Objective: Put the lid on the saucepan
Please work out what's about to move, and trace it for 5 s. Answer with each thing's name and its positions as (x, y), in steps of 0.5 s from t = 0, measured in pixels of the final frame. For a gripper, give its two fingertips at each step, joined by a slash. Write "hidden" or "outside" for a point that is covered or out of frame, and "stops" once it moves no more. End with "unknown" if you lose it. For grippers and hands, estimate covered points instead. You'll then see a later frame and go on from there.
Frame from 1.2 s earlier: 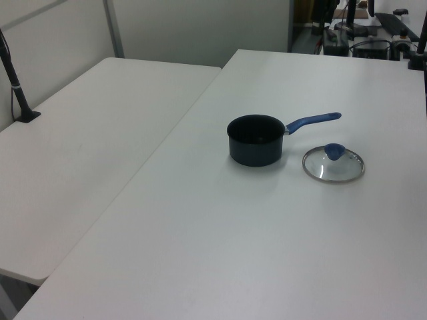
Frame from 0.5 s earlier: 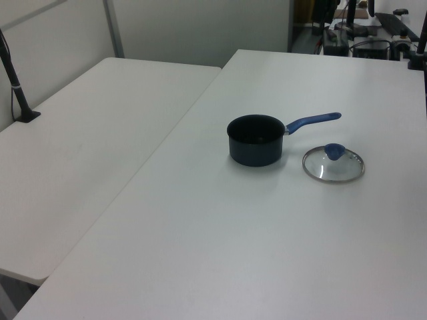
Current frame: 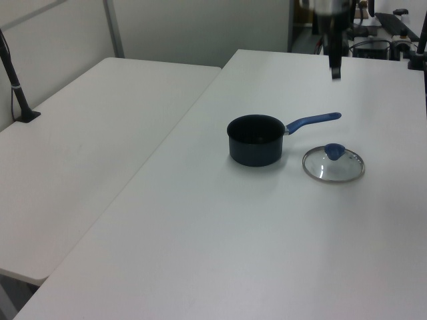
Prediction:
glass lid with blue knob: (334, 163) (334, 163) (334, 163) (334, 165) (334, 166) (326, 151) (306, 122) (275, 103) (257, 120) (257, 125) (257, 127)
gripper: (337, 64)/(336, 81) (339, 135)/(339, 155) (337, 139)/(334, 158) (334, 149)/(329, 167) (340, 148)/(335, 165) (337, 150)/(333, 163) (317, 108)/(311, 119) (282, 86)/(271, 94) (268, 111)/(256, 119) (268, 114)/(256, 123) (270, 110)/(253, 123)

